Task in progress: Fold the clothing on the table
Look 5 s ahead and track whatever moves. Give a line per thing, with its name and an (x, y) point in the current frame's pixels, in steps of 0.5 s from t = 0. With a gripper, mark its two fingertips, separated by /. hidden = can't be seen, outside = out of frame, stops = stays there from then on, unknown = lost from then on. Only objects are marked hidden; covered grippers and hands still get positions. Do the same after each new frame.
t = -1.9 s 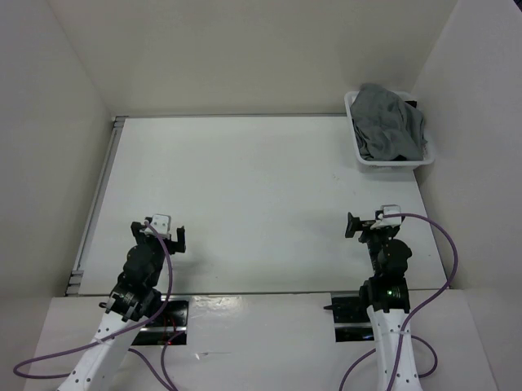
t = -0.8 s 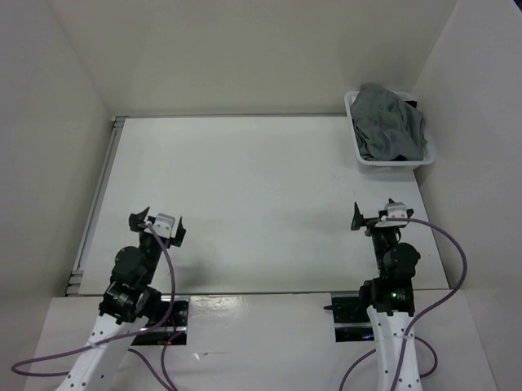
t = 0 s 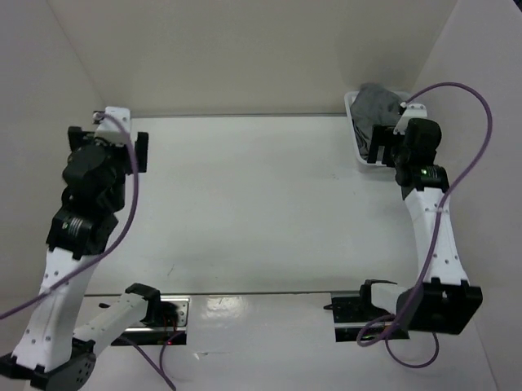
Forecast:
grey pleated skirt: (387, 124) (387, 124) (386, 124) (376, 117) (340, 123) (295, 171) (290, 200) (290, 200) (290, 200) (289, 201) (272, 200)
robot's left gripper: (94, 137)/(135, 141) (125, 145)/(158, 146) (139, 159)/(168, 160) (143, 159)/(172, 161) (144, 161)/(173, 162) (147, 162)/(176, 164) (154, 169)/(181, 171) stops
robot's right gripper: (374, 149)/(405, 150) (383, 130)/(411, 131) (381, 140)/(390, 140) (378, 113)/(378, 113) (338, 63)/(338, 63) (313, 97)/(323, 93) (315, 136)/(335, 130) (273, 175)/(286, 157) (270, 185)/(280, 167) (267, 189)/(271, 180) (249, 165)/(249, 165)

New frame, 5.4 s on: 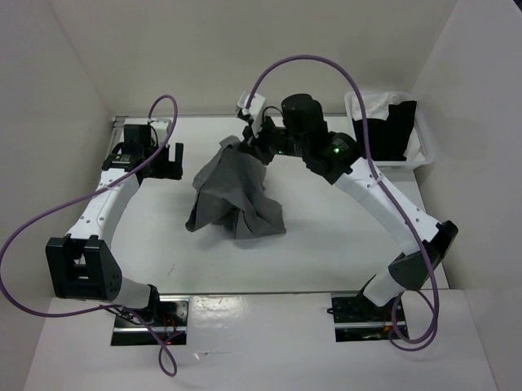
grey pleated skirt: (235, 192) (257, 179) (252, 181) (247, 184) (245, 184) (245, 184) (245, 184) (245, 184) (246, 183) (246, 183) (245, 187)
robot's left gripper: (155, 169)/(181, 172) (160, 169)/(186, 173) (170, 171)/(194, 178) (200, 174)/(222, 188) (235, 187)/(250, 207) (243, 174)/(258, 189) (249, 176)/(264, 191) (255, 172)/(268, 184) (262, 172)/(262, 172) (252, 151)/(252, 151) (227, 148)/(227, 148)
robot's right gripper: (239, 146)/(239, 146) (300, 124)/(300, 124) (282, 132)/(282, 132) (267, 129)/(289, 119) (315, 153)/(339, 145) (328, 161)/(353, 154) (331, 161)/(356, 154) (333, 162)/(358, 156) (333, 165)/(357, 159) (331, 165)/(354, 158) (312, 174)/(332, 165)

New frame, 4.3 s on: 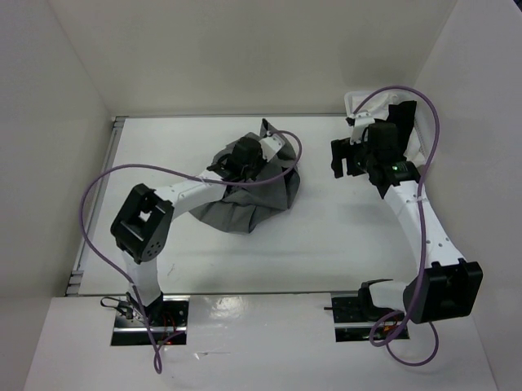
grey pleated skirt: (247, 182) (246, 186) (244, 189) (243, 192) (243, 192) (260, 185) (267, 182) stops
robot's left gripper: (256, 162)/(256, 162) (237, 141)/(237, 141) (224, 152)/(224, 152) (222, 161)/(227, 165) (220, 168)/(226, 173) (228, 181)/(234, 188) (235, 206)/(245, 230) (258, 204)/(267, 228) (260, 209)/(267, 231) (267, 212)/(272, 227) (272, 221)/(272, 221)
robot's right gripper: (333, 165)/(356, 159) (328, 166)/(350, 159) (303, 185)/(320, 176) (295, 182)/(306, 175) (295, 178)/(295, 178) (304, 155)/(304, 155) (305, 156)/(305, 156) (308, 157)/(308, 157) (308, 157)/(308, 157) (309, 158)/(309, 158) (312, 160)/(312, 160)

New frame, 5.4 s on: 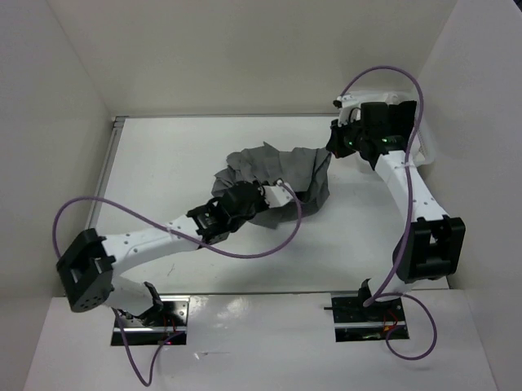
grey pleated skirt: (272, 184) (256, 198) (220, 222) (207, 228) (200, 224) (199, 223) (198, 223) (198, 223) (201, 219) (220, 203) (236, 206)
robot's left gripper: (260, 187)/(260, 187) (216, 155)/(216, 155) (197, 157)/(197, 157) (193, 158)/(193, 158) (186, 149)/(186, 149) (187, 152)/(187, 152) (187, 152)/(187, 152) (187, 152)/(187, 152) (186, 152)/(186, 152) (169, 149)/(169, 149) (161, 175)/(161, 175)
robot's right gripper: (327, 147)/(327, 147) (351, 136)/(351, 136) (313, 143)/(331, 132) (268, 196)/(283, 173) (253, 214)/(264, 188) (242, 229)/(249, 202) (242, 237)/(247, 211) (245, 222)/(245, 218) (251, 201)/(251, 201) (269, 164)/(269, 164) (301, 153)/(301, 153)

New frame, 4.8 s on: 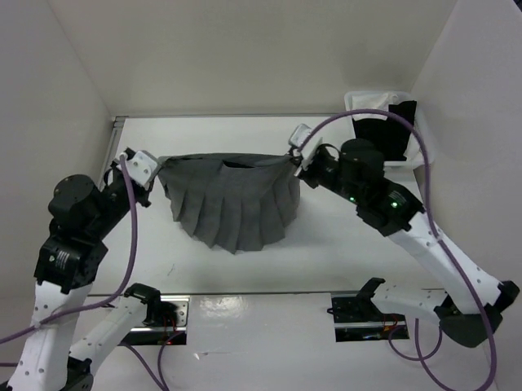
grey pleated skirt: (231, 198) (243, 217) (244, 222) (244, 224) (248, 240) (254, 216) (252, 189) (253, 185) (249, 185) (245, 184) (242, 184)
robot's left gripper: (161, 161)/(161, 161) (165, 188)/(165, 188) (170, 196)/(170, 196) (158, 206)/(158, 206) (166, 210)/(166, 210) (205, 170)/(205, 170) (197, 131)/(218, 144) (187, 147)/(210, 156) (187, 178)/(208, 186) (198, 194)/(198, 194) (159, 135)/(181, 142)
robot's right gripper: (289, 156)/(289, 156) (305, 165)/(305, 165) (301, 174)/(301, 174) (307, 175)/(307, 175) (309, 180)/(309, 180) (303, 162)/(303, 162) (299, 142)/(305, 137) (286, 147)/(301, 136) (300, 181)/(314, 170) (304, 178)/(319, 166) (304, 180)/(319, 168)

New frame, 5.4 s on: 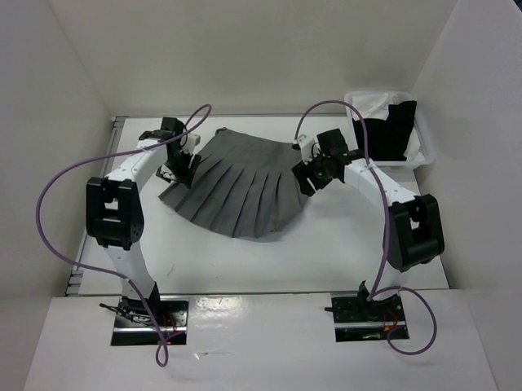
grey pleated skirt: (240, 184) (240, 184) (243, 187) (248, 192) (253, 195) (254, 195) (255, 196) (257, 197) (260, 198) (262, 199) (265, 200)
robot's left gripper: (172, 181)/(190, 187) (184, 182)/(202, 186) (188, 186)/(205, 191) (189, 188)/(205, 192) (189, 188)/(205, 192) (191, 191)/(207, 197) (194, 195)/(204, 200) (189, 206)/(195, 209) (191, 214)/(196, 217) (185, 201)/(198, 208) (212, 167)/(220, 171)
robot's right gripper: (301, 192)/(315, 181) (291, 215)/(302, 206) (291, 208)/(291, 208) (281, 153)/(291, 142) (290, 190)/(306, 175) (290, 205)/(305, 192) (288, 205)/(303, 191) (294, 204)/(310, 190) (307, 198)/(325, 184) (321, 195)/(339, 179) (306, 178)/(325, 164)

